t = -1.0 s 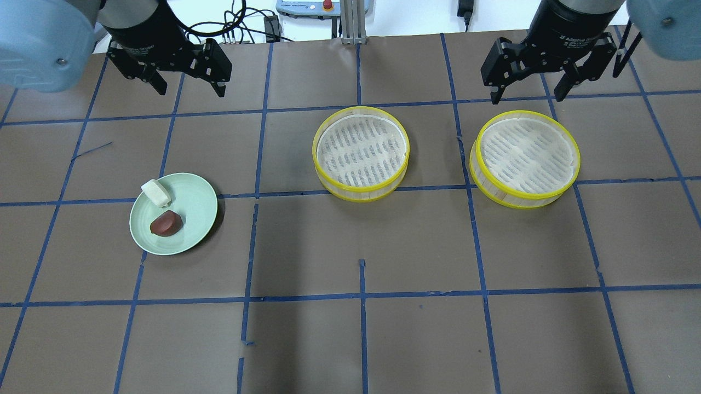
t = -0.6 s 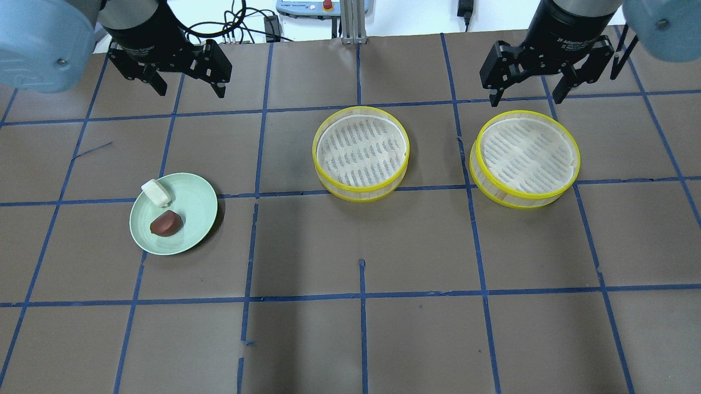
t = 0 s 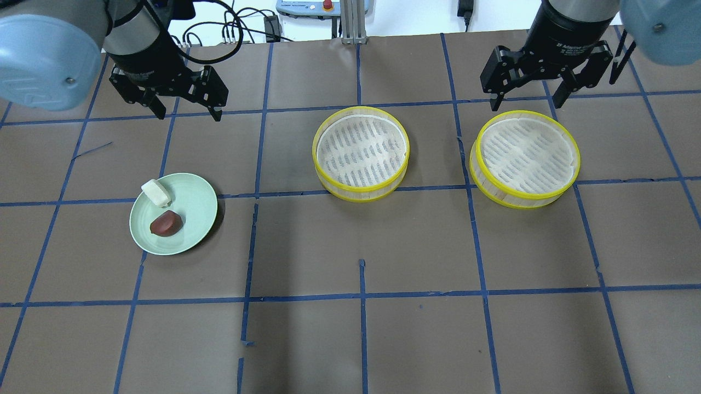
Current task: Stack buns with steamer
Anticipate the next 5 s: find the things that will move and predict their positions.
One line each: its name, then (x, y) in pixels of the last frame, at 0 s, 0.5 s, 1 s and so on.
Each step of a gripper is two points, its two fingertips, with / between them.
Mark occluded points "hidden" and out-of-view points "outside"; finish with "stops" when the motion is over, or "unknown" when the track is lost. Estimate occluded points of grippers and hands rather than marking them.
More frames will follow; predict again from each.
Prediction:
white bun: (156, 193) (156, 193) (156, 193) (157, 194) (162, 192) (196, 158) (297, 136) (345, 137) (363, 135) hidden hidden
yellow-rimmed steamer basket: (525, 159) (525, 159) (525, 159) (525, 159) (525, 159) (525, 159) (523, 159) (527, 149) (523, 119) (457, 112) (387, 113)
robot's left gripper: (166, 115)/(217, 116) (140, 155)/(183, 154) (136, 178)/(171, 177) (138, 185)/(171, 184) (154, 187)/(160, 187) (187, 152)/(189, 152) (292, 129)/(295, 129) (327, 130)/(344, 122) (256, 141)/(294, 133) (179, 185)/(215, 190) (156, 212)/(186, 226)
robot's right gripper: (493, 107)/(551, 106) (501, 113)/(557, 111) (563, 103)/(616, 103) (576, 117)/(622, 116) (557, 141)/(598, 141) (549, 154)/(586, 150) (557, 157)/(576, 154) (572, 143)/(575, 143) (579, 116)/(583, 116) (502, 102)/(506, 102) (433, 127)/(437, 128)

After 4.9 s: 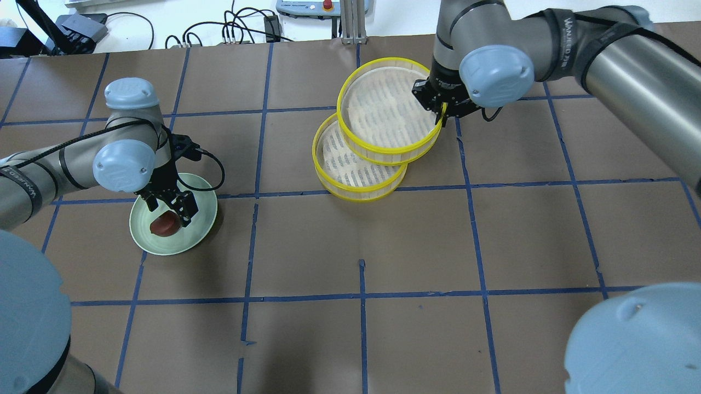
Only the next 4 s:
brown bun: (165, 223) (164, 218) (189, 184) (275, 134) (327, 118) (363, 114) (364, 121) (363, 127) (363, 130)
yellow-rimmed steamer basket: (390, 111) (368, 126) (359, 133) (359, 137) stops
robot's left gripper: (155, 209)/(186, 223) (165, 213)/(183, 221) (194, 177)/(202, 178) (274, 125)/(285, 122) (321, 114)/(332, 107) (309, 106)/(343, 81) (254, 107)/(301, 86) (193, 130)/(248, 127) (184, 125)/(239, 122)
robot's right gripper: (439, 122)/(443, 122) (414, 140)/(417, 142) (406, 146)/(410, 147) (406, 149)/(409, 150) (404, 154)/(410, 155) (408, 133)/(439, 140) (477, 91)/(527, 99) (488, 121)/(550, 123) (489, 113)/(552, 114)

